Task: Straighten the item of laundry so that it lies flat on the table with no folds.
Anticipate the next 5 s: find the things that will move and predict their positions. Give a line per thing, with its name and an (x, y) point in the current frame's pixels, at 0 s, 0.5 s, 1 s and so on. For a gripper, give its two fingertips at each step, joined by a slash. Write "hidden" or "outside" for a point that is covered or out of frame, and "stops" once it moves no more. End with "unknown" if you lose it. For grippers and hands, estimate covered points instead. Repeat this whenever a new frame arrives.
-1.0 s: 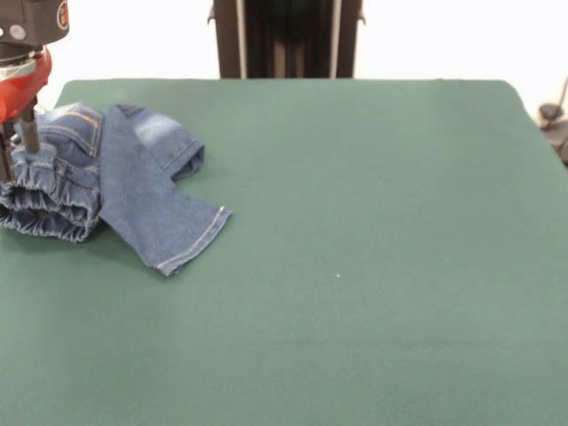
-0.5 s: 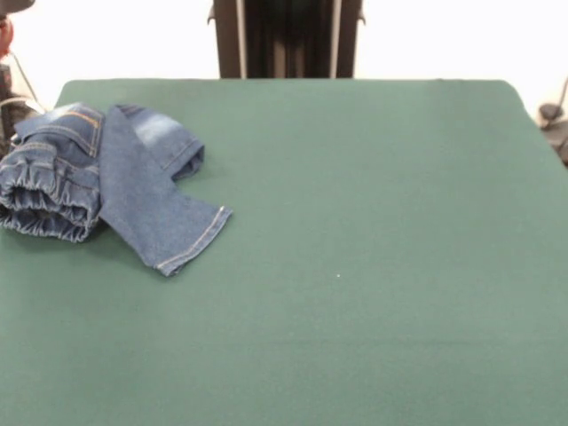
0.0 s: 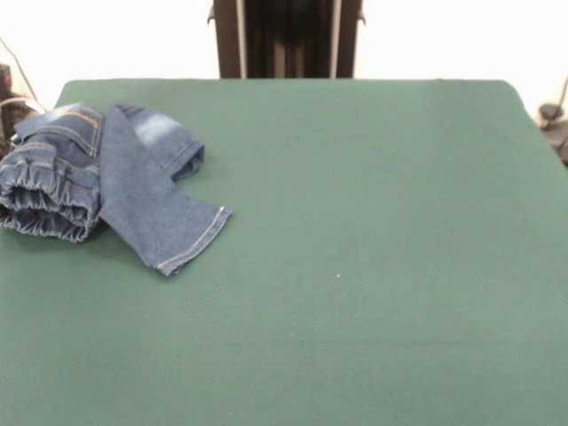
red and black robot gripper: outside outside outside outside outside outside (7, 184)/(13, 152) (41, 214)/(56, 181) (91, 236)/(101, 202) (108, 233)/(117, 200) (113, 223)/(122, 191)

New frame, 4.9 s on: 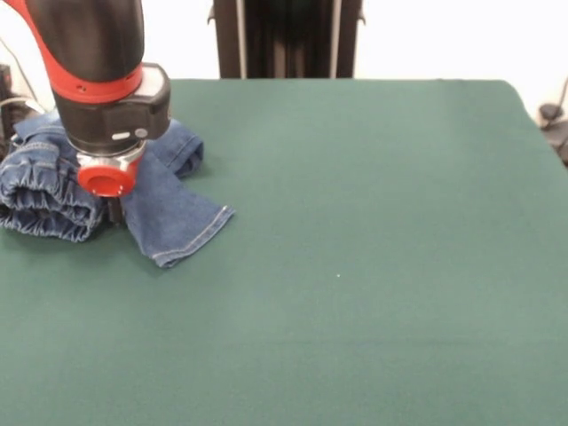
blue denim jeans: (114, 179) (110, 177) (104, 176) (102, 176) (101, 179) (103, 181) stops
red and black robot gripper: (116, 224)/(125, 192) (102, 219)/(112, 188) (91, 216)/(101, 185) (86, 215)/(97, 184) (75, 214)/(87, 182) (13, 197)/(23, 169) (0, 193)/(5, 165) (1, 208)/(15, 177) (8, 213)/(27, 181) (18, 226)/(36, 193) (33, 242)/(49, 208)

